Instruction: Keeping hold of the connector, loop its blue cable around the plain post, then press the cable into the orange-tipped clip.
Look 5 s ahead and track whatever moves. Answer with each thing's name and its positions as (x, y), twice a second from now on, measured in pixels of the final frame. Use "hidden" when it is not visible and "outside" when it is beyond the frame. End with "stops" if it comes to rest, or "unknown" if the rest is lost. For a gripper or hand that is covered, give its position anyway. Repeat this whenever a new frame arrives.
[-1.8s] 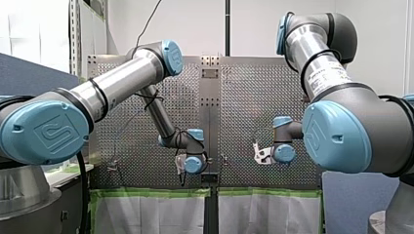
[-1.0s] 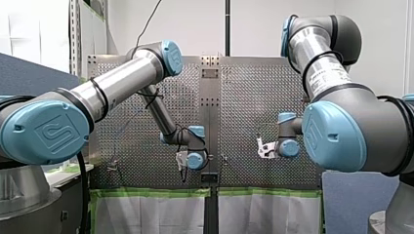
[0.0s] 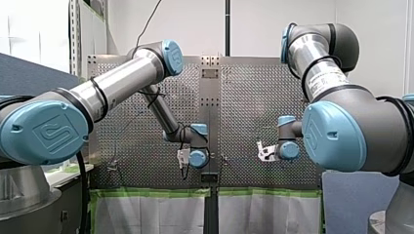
robot's left gripper: (205, 151) (205, 154) (212, 155) (224, 157) (224, 161) (224, 161) (223, 163) (222, 165) (220, 165) (217, 153) (212, 138)

